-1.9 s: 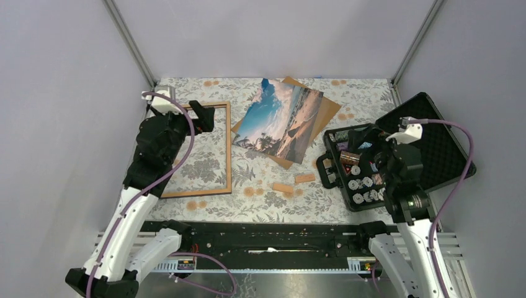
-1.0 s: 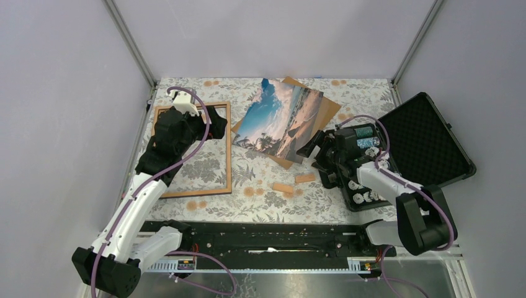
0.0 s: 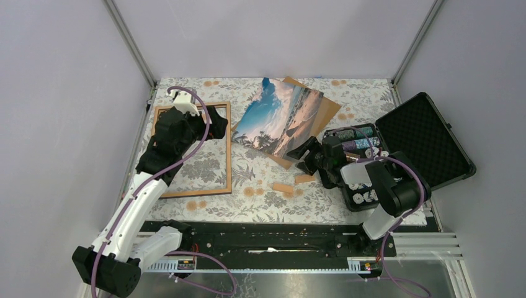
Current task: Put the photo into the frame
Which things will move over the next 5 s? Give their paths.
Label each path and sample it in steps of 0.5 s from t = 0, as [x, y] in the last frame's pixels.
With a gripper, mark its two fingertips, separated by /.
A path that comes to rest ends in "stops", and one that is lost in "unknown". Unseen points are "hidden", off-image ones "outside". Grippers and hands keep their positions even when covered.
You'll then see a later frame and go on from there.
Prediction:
robot's left gripper: [203, 120]/[227, 120] [204, 120]/[227, 120] [204, 121]/[228, 120] [205, 121]/[228, 120] [206, 90]/[228, 87] [220, 101]/[241, 100] [221, 101]/[243, 101] [222, 102]/[243, 101] [225, 103]/[246, 103] [230, 107]/[250, 106] [231, 109]/[251, 107]
robot's right gripper: [288, 153]/[296, 164] [290, 150]/[295, 159] [291, 147]/[293, 152] [289, 143]/[289, 143] [276, 142]/[276, 142] [265, 166]/[265, 166] [261, 165]/[263, 166] [254, 155]/[259, 160] [244, 145]/[250, 150] [239, 139]/[241, 142] [237, 143]/[237, 143]

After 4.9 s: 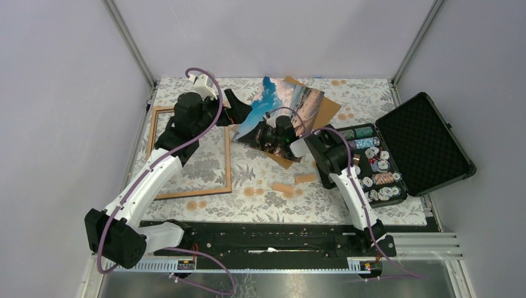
robot's left gripper: [231, 109]/[251, 107] [230, 108]/[250, 106] [230, 108]/[250, 106] [230, 108]/[250, 106] [230, 108]/[250, 106] [230, 108]/[250, 106] [230, 108]/[250, 106] [230, 108]/[250, 106] [228, 106]/[248, 104] [224, 104]/[245, 102] [218, 102]/[238, 99]
robot's right gripper: [238, 141]/[238, 141] [229, 148]/[229, 148] [221, 154]/[221, 154] [218, 155]/[218, 155] [215, 157]/[215, 157] [214, 158]/[214, 158] [215, 160]/[215, 160] [214, 158]/[217, 160] [213, 158]/[221, 160] [210, 159]/[225, 160] [210, 158]/[227, 158]

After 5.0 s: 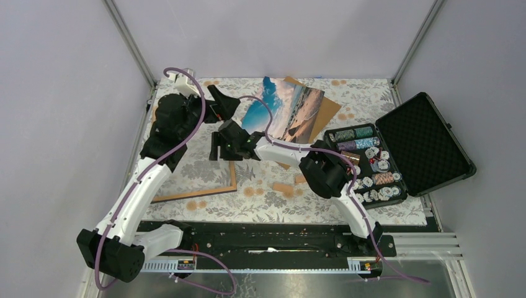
robot's left gripper: [219, 102]/[238, 99] [206, 96]/[225, 92] [205, 96]/[224, 92] [206, 97]/[224, 92] [206, 97]/[225, 92] [205, 97]/[224, 92] [206, 97]/[224, 91] [206, 97]/[224, 91] [203, 97]/[221, 91] [210, 102]/[227, 95] [254, 133]/[275, 135]
robot's right gripper: [210, 158]/[227, 158] [208, 157]/[229, 154] [221, 173]/[237, 169] [211, 189]/[223, 185] [204, 183]/[217, 180] [201, 190]/[213, 187] [201, 192]/[212, 189] [205, 188]/[216, 183] [208, 178]/[226, 172] [267, 115]/[285, 121] [300, 119]/[316, 127]

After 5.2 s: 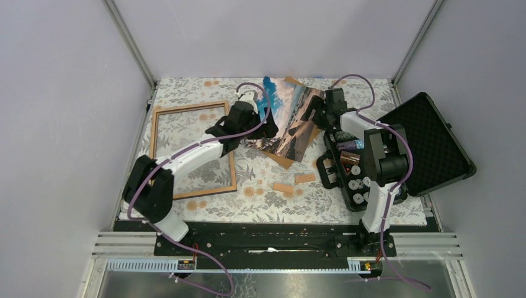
robot's left gripper: [257, 130]/[277, 129] [257, 129]/[276, 124] [254, 137]/[274, 133] [255, 139]/[272, 132] [256, 138]/[272, 131] [259, 138]/[275, 131] [258, 133]/[275, 132] [264, 143]/[284, 154] [259, 139]/[278, 151] [270, 141]/[281, 149] [275, 140]/[275, 140]
robot's right gripper: [301, 119]/[317, 127] [290, 129]/[306, 136] [293, 149]/[306, 158] [294, 149]/[307, 158] [289, 142]/[299, 152] [291, 137]/[297, 145] [294, 137]/[294, 137] [288, 125]/[288, 125] [289, 126]/[289, 126] stops

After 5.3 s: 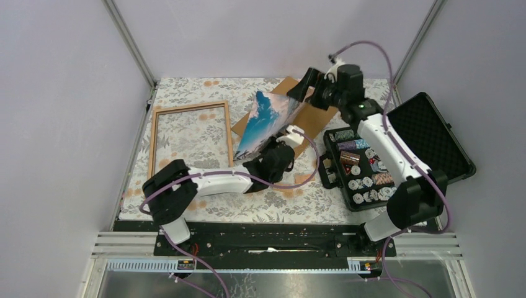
beach photo: [269, 121] [237, 86] [207, 109] [189, 136] [192, 141] [192, 143] [192, 144] [192, 146] stops
robot's left gripper: [271, 137]/[271, 137] [210, 101]/[210, 101] [168, 151]/[168, 151] [173, 162]/[173, 162] [175, 173]/[175, 173] [178, 175]/[178, 174] [167, 182]/[172, 160] [141, 164]/[148, 140] [190, 128]/[201, 113] [242, 110]/[257, 102] [237, 110]/[255, 106]
robot's right gripper: [289, 94]/[306, 100] [319, 105]/[339, 112] [311, 109]/[328, 116] [308, 110]/[324, 117] [307, 110]/[322, 117] [306, 110]/[321, 117] [304, 110]/[319, 117] [301, 113]/[315, 120] [295, 117]/[308, 124] [278, 142]/[293, 149] [287, 152]/[304, 162]

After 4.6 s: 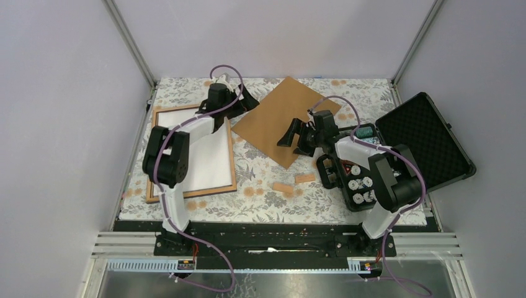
brown backing board: [286, 122] [286, 122] [286, 122] [287, 121] [289, 121] [287, 120] [286, 113] [291, 109] [298, 108] [308, 109] [321, 109]
robot's left gripper: [242, 109]/[257, 102] [237, 111]/[255, 108] [239, 118]/[257, 115] [244, 121]/[262, 117] [243, 121]/[261, 117] [242, 119]/[259, 116] [241, 120]/[257, 117] [257, 130]/[271, 125] [255, 137]/[271, 131] [247, 140]/[265, 140] [280, 148]/[300, 163]
robot's right gripper: [278, 144]/[293, 151] [288, 152]/[305, 163] [290, 149]/[306, 161] [289, 141]/[304, 154] [293, 138]/[308, 152] [288, 136]/[301, 150] [289, 124]/[300, 139] [285, 108]/[296, 122] [297, 120]/[305, 126] [304, 118]/[310, 124] [306, 120]/[313, 126]

